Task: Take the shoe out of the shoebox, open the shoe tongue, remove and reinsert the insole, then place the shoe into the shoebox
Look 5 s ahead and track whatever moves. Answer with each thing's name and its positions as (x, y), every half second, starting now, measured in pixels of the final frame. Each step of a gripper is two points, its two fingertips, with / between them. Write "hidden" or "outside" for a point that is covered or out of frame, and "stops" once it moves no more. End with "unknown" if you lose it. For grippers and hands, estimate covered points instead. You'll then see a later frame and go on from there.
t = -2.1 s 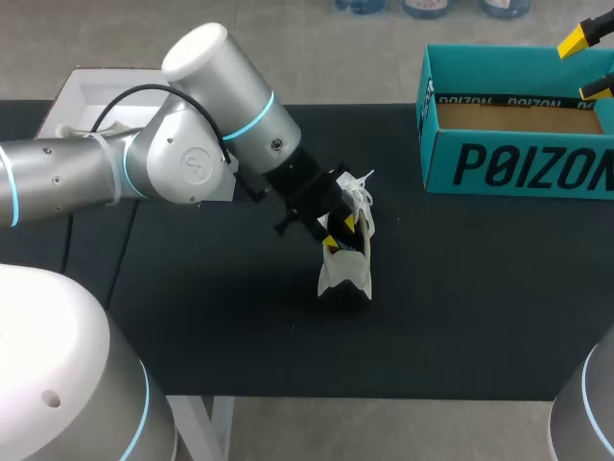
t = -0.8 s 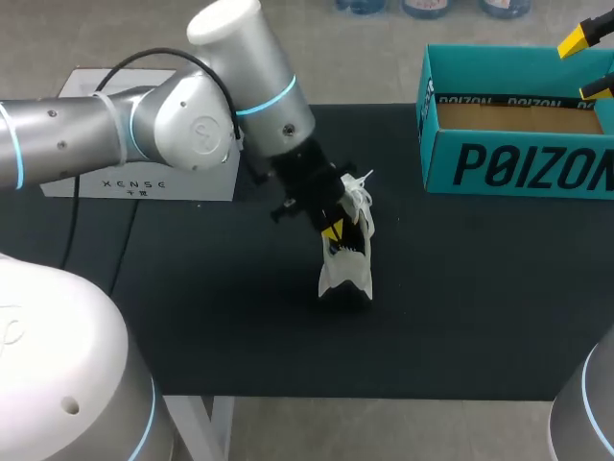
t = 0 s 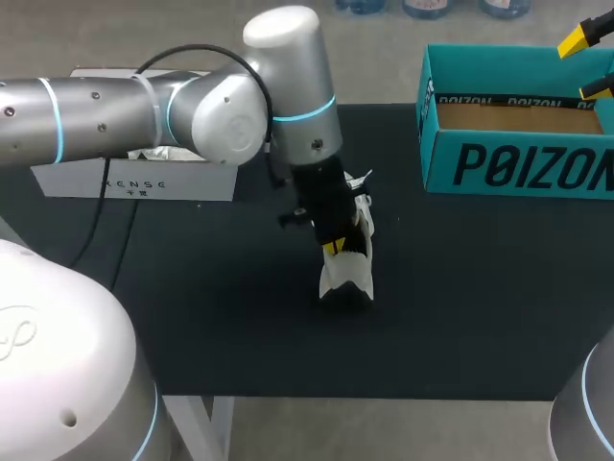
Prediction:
left gripper: (334, 256)/(340, 254) (338, 242)/(342, 241) (339, 245)/(344, 244) (341, 248)/(346, 247) (342, 251)/(347, 250) (346, 255)/(352, 255) (349, 259)/(356, 258) (347, 257)/(354, 256) (345, 255)/(352, 254) (341, 253)/(352, 252) (331, 249)/(362, 247)

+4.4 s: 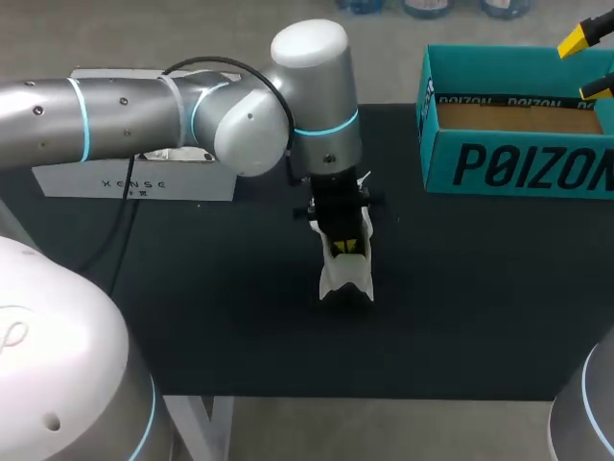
left gripper: (343, 254)/(350, 253) (333, 250)/(360, 248) (323, 246)/(369, 243) (322, 238)/(370, 235) (316, 220)/(370, 216) (318, 185)/(358, 177) (337, 195)/(348, 191) (348, 213)/(352, 210) (346, 212)/(351, 208) (343, 206)/(347, 201) (343, 205)/(346, 199)

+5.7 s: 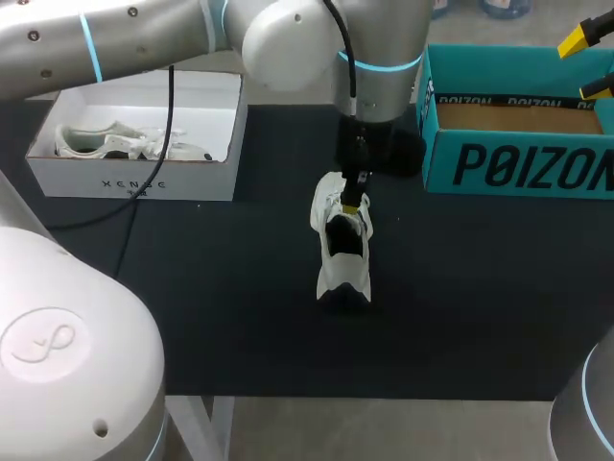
white sneaker with black logo: (342, 241) (342, 241) (342, 241) (342, 241) (342, 240) (343, 222) (352, 213) (353, 203) (354, 204) (341, 195) (284, 167)
left gripper: (349, 214)/(352, 206) (352, 229)/(355, 215) (346, 266)/(348, 242) (346, 288)/(347, 256) (351, 298)/(350, 262) (347, 289)/(348, 267) (338, 281)/(342, 261) (312, 263)/(319, 247) (306, 261)/(315, 246) (278, 244)/(289, 231) (202, 202)/(215, 193)

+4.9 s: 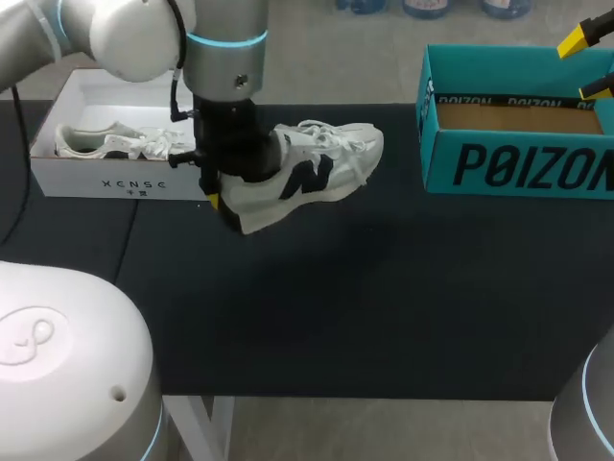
white sneaker with black logo: (296, 172) (233, 147) (227, 142) (189, 127) (164, 97) (144, 72) (144, 69) (135, 66) (122, 72) (131, 84) (140, 96)
left gripper: (216, 209)/(229, 200) (145, 175)/(160, 167) (139, 170)/(154, 164) (97, 144)/(113, 139) (72, 109)/(89, 105) (53, 80)/(71, 76) (53, 77)/(71, 73) (45, 72)/(63, 69) (36, 71)/(54, 69) (48, 83)/(65, 80) (59, 95)/(77, 92)

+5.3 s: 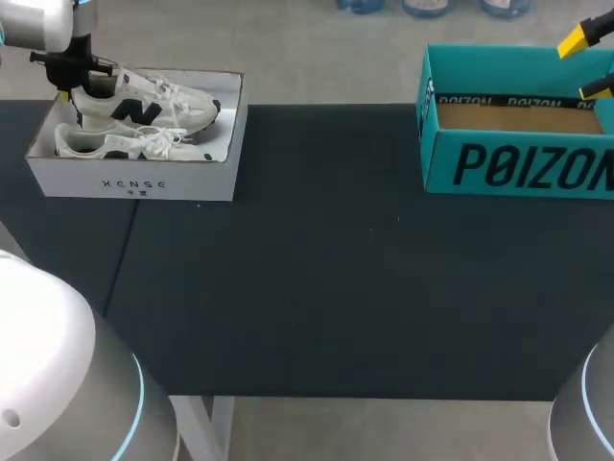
left gripper: (66, 102)/(83, 99) (63, 103)/(93, 104) (60, 105)/(103, 109) (56, 85)/(104, 86) (53, 78)/(104, 74) (52, 79)/(101, 71) (51, 87)/(96, 70) (57, 97)/(90, 71) (65, 102)/(82, 73) (70, 105)/(76, 74) (62, 111)/(74, 82)

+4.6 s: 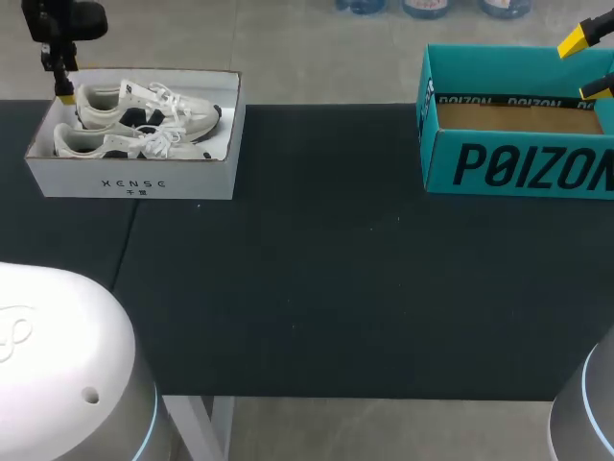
left gripper: (70, 105)/(76, 74) (60, 112)/(74, 84) (26, 121)/(64, 88) (25, 120)/(68, 92) (23, 117)/(70, 91) (18, 108)/(70, 90) (11, 100)/(65, 94) (16, 110)/(68, 110) (26, 126)/(76, 129) (36, 136)/(77, 139) (44, 142)/(77, 145)

